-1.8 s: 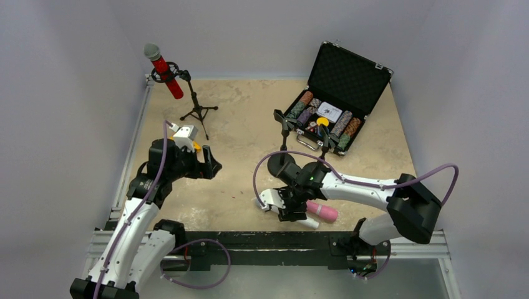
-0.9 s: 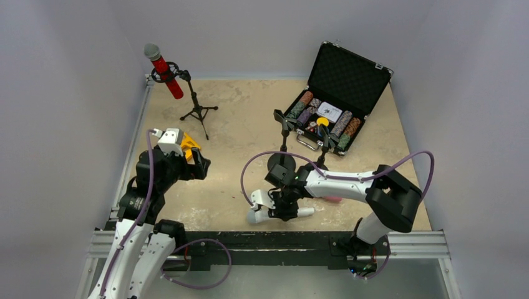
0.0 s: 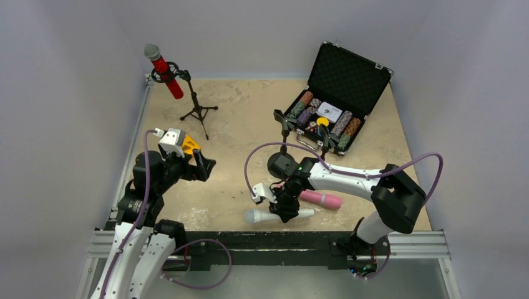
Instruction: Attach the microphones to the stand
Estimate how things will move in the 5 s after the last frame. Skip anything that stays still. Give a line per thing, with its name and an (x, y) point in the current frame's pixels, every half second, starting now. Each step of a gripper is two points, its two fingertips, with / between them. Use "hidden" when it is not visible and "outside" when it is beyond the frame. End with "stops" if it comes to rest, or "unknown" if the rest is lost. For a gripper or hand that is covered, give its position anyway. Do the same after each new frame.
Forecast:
white microphone: (278, 215) (278, 215) (279, 214) (280, 217) (285, 211) (289, 205) (291, 191) (291, 163) (290, 155) (288, 154) (278, 155)
pink microphone: (311, 197) (308, 203) (308, 204) (307, 205) (305, 210) (303, 215) stops
robot's left gripper: (192, 155)/(215, 160) (193, 155)/(215, 161) (193, 155)/(215, 161) (194, 155)/(216, 161) (205, 158)/(223, 164) (216, 161)/(229, 166) (221, 160)/(231, 165) (247, 164)/(253, 177) (275, 145)/(281, 162) (288, 140)/(294, 153) (286, 142)/(290, 148)
robot's right gripper: (284, 221)/(281, 213) (284, 220)/(282, 213) (285, 220)/(282, 212) (286, 223)/(283, 216) (292, 216)/(287, 208) (295, 213)/(291, 204) (297, 202)/(293, 193) (295, 174)/(293, 165) (292, 166)/(290, 159) stops

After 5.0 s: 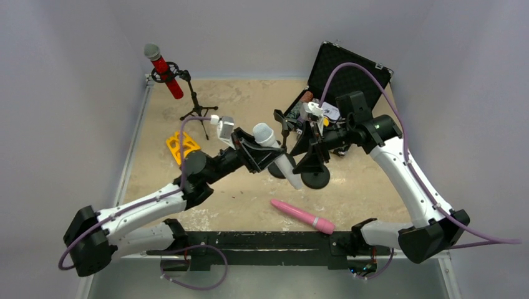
white microphone: (278, 155) (227, 158) (222, 168) (220, 168) (218, 168) (221, 171) (222, 170) (228, 162) (246, 111) (264, 107) (270, 108)
robot's left gripper: (279, 142)/(283, 148) (231, 148)/(237, 157) (225, 159)/(232, 167) (222, 159)/(230, 167) (222, 159)/(229, 167) (225, 162)/(232, 171) (226, 162)/(232, 170) (232, 149)/(240, 157) (249, 101)/(257, 109) (271, 99)/(278, 107) (274, 100)/(281, 107)
robot's right gripper: (293, 171)/(291, 154) (305, 135)/(312, 110) (282, 125)/(298, 107) (275, 118)/(279, 112) (267, 133)/(270, 114) (283, 137)/(287, 111) (281, 144)/(284, 122) (281, 137)/(281, 131) stops

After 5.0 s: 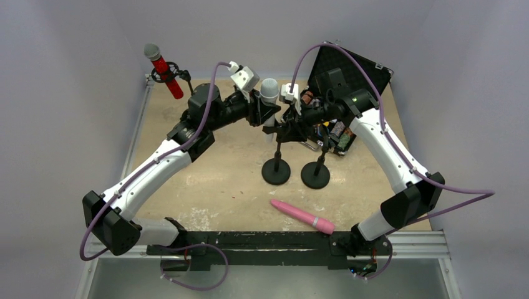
white microphone: (269, 108) (270, 111) (277, 112) (279, 111) (279, 111) (279, 111) (279, 111) (275, 105) (244, 77) (228, 58) (221, 59)
black round-base microphone stand: (277, 154) (277, 154) (282, 159) (282, 159) (282, 159) (282, 159) (282, 159) (277, 155) (249, 127) (234, 108) (230, 105)
robot's left gripper: (274, 99)/(281, 107) (275, 102)/(281, 110) (267, 101)/(281, 118) (254, 104)/(269, 124) (254, 142)/(267, 157) (275, 145)/(286, 160) (283, 145)/(289, 153) (286, 149)/(287, 150) (250, 116)/(251, 117) (236, 97)/(237, 98) (233, 97)/(237, 100)
robot's right gripper: (282, 140)/(282, 131) (282, 150)/(281, 127) (289, 155)/(288, 130) (292, 153)/(292, 127) (308, 150)/(311, 123) (315, 154)/(320, 127) stops

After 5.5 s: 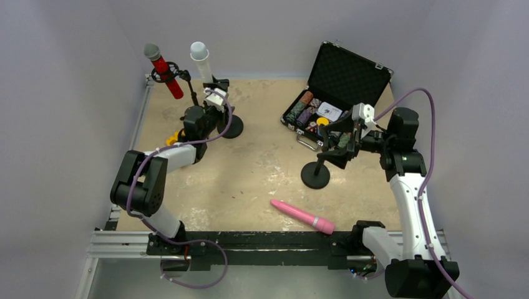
white microphone: (205, 71) (207, 61) stops
robot's left gripper: (226, 102)/(234, 106) (215, 105)/(234, 113) (209, 114)/(230, 122) (206, 122)/(228, 130) (203, 125)/(225, 134) (209, 142)/(228, 157) (212, 148)/(230, 162) (214, 150)/(231, 163) (217, 152)/(234, 165) stops
robot's right gripper: (317, 154)/(323, 127) (318, 155)/(323, 128) (318, 156)/(324, 129) (318, 156)/(324, 129) (319, 158)/(325, 131) (323, 158)/(330, 131) (328, 158)/(337, 132) stops

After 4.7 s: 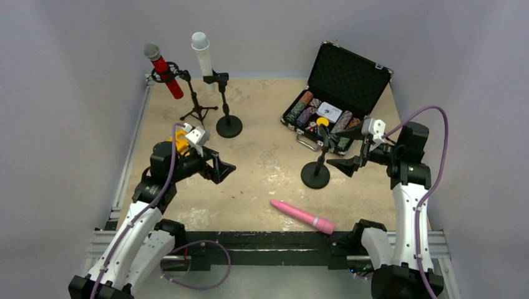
robot's left gripper: (219, 153)/(235, 166) (220, 154)/(236, 167) (220, 154)/(236, 167) (220, 154)/(236, 167) (220, 154)/(236, 167) (220, 155)/(236, 167) (227, 159)/(241, 173) (243, 177)/(251, 199) (251, 179)/(254, 204) (260, 182)/(260, 207) (264, 184)/(264, 208)

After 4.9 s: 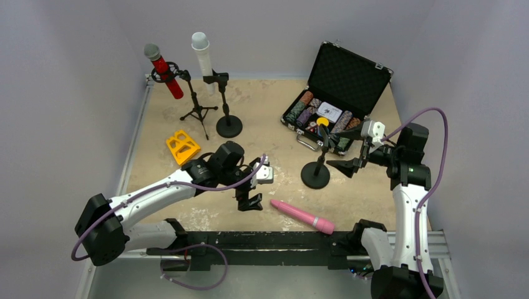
pink microphone: (303, 216) (303, 216) (303, 216) (303, 216) (303, 215) (301, 212) (289, 195) (274, 175) (257, 171) (252, 169) (246, 168)
black round-base microphone stand: (319, 159) (319, 159) (319, 159) (319, 159) (319, 159) (319, 159) (319, 159) (319, 159) (317, 160) (305, 163) (288, 157)
robot's left gripper: (263, 184)/(263, 208) (266, 182)/(266, 206) (276, 181)/(274, 204) (284, 200)/(280, 219) (292, 204)/(290, 218) (289, 208)/(289, 216) (273, 196)/(276, 204) (260, 182)/(264, 190) (247, 180)/(252, 188) (242, 180)/(247, 187) (238, 178)/(244, 185)
robot's right gripper: (327, 160)/(336, 134) (327, 160)/(336, 134) (327, 160)/(336, 134) (327, 161)/(336, 134) (327, 162)/(336, 135) (327, 162)/(335, 135) (331, 156)/(342, 130) (322, 134)/(334, 117) (321, 132)/(326, 127) (297, 137)/(298, 135) (286, 137)/(285, 134)

